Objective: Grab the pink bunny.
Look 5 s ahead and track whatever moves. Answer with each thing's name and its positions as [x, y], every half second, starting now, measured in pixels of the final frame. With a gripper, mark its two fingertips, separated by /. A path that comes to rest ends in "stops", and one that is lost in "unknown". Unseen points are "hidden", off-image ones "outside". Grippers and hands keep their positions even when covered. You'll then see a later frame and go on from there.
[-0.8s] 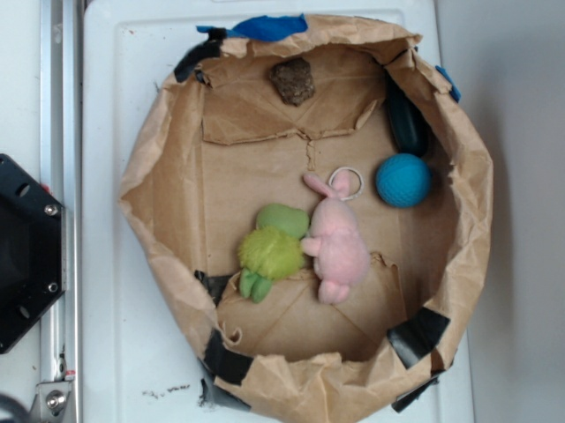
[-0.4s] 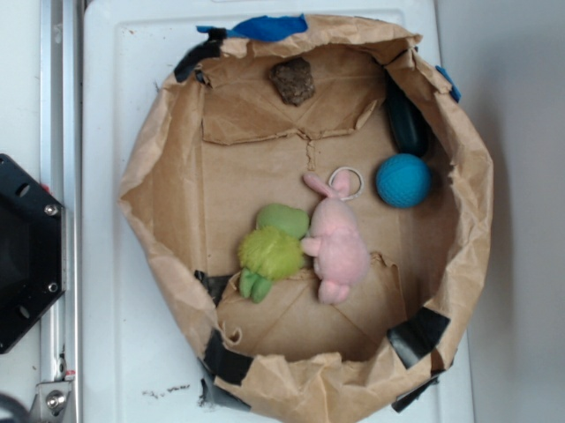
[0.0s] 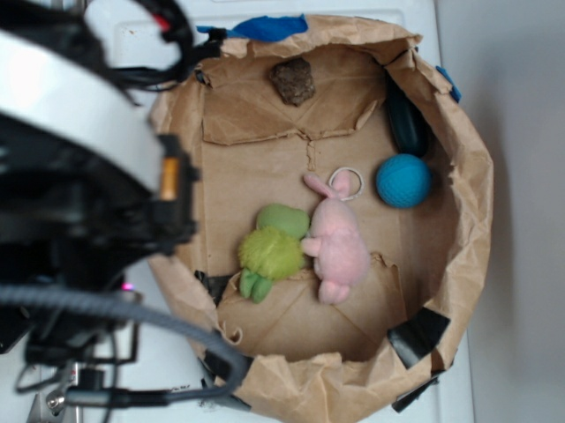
pink plush bunny: [337, 241] [337, 241] [337, 241] [337, 241] [337, 241] [337, 241] [337, 241] [337, 241] [338, 238] [340, 230] [343, 220]
robot's right gripper: [136, 173]/[126, 305] [209, 184]/[174, 304] [236, 180]/[201, 295] [270, 182]/[236, 280] [316, 151]/[287, 234] [369, 134]/[340, 214] [367, 179]/[333, 255] [352, 207]/[318, 278] [344, 229]/[311, 297] [339, 239]/[317, 287] [329, 236]/[309, 281]

